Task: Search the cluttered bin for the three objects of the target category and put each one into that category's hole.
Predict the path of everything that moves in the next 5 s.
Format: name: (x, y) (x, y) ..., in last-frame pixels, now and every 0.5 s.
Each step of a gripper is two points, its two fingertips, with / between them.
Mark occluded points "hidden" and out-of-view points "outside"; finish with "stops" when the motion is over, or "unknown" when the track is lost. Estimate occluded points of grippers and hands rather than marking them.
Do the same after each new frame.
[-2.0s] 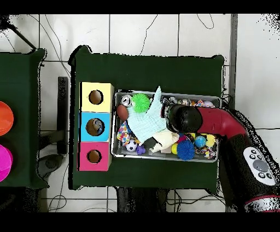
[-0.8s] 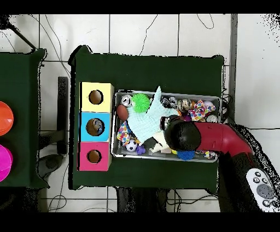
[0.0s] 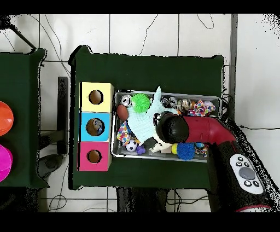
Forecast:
mint green cloth: (150, 117) (150, 117) (150, 117) (150, 117) (150, 117) (150, 117) (155, 115) (164, 114) (175, 113) (191, 113) (201, 114)
gripper: (162, 116)/(171, 116) (163, 114)/(172, 114) (164, 113)/(173, 113) (163, 113)/(171, 113) (165, 110)/(170, 110) (170, 110)/(170, 110) (183, 109)/(183, 109) (197, 111)/(197, 111) (205, 117)/(205, 117) (216, 118)/(216, 118) (220, 120)/(220, 120)

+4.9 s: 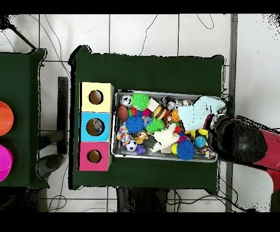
mint green cloth: (201, 113) (200, 116) (189, 116) stops
gripper: (220, 119)/(220, 119) (216, 123)/(216, 123) (202, 127)/(213, 129) (192, 122)/(202, 124) (177, 118)/(187, 119) (170, 119)/(180, 119) (167, 119)/(176, 120) (161, 118)/(170, 119) (160, 115)/(169, 115) (160, 113)/(169, 114) (156, 113)/(165, 114)

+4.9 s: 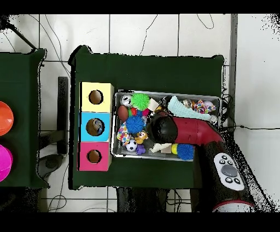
gripper: (157, 113)/(165, 114) (149, 112)/(158, 112) (147, 109)/(156, 109) (148, 110)/(156, 110) (147, 110)/(155, 111) (144, 111)/(152, 111) (142, 115)/(150, 116) (146, 119)/(147, 119) (149, 121)/(149, 121) (149, 124)/(149, 124) (149, 125)/(149, 125)

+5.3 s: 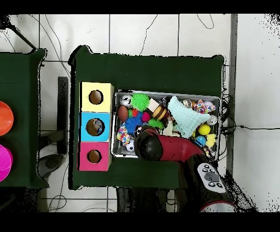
shiny light blue patterned ball: hidden (145, 127) (145, 127) (145, 127) (145, 127) (144, 124) (142, 120) (141, 118) (141, 116) (146, 112) (147, 111)
gripper: (149, 127)/(149, 127) (145, 128)/(153, 129) (143, 131)/(151, 132) (140, 136)/(148, 137) (147, 135)/(148, 135) (154, 131)/(157, 132) (150, 128)/(158, 129) (146, 127)/(154, 128) (148, 123)/(156, 125) (151, 117)/(159, 119) (150, 117)/(158, 119)

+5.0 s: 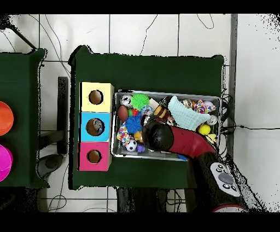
shiny light blue patterned ball: (147, 111) (147, 112) (147, 112) (147, 111) (149, 108) (152, 102) (152, 102) (152, 102) (152, 102) (154, 101) hidden
gripper: (150, 117)/(159, 119) (148, 121)/(156, 123) (144, 124)/(152, 126) (144, 121)/(152, 123) (148, 113)/(156, 114) (155, 109)/(155, 109) (155, 110)/(155, 110) (151, 108)/(159, 110) (150, 105)/(158, 107) (152, 103)/(161, 105) (157, 99)/(161, 101)

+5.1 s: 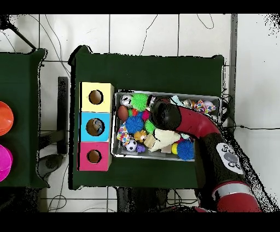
gripper: (159, 98)/(159, 98) (158, 97)/(158, 97) (159, 96)/(159, 96) (156, 92)/(165, 94) (155, 94)/(164, 96) (154, 96)/(162, 98) (155, 96)/(163, 98) (159, 97)/(167, 99) (158, 98)/(166, 99) (156, 97)/(165, 99) (155, 99)/(163, 101)

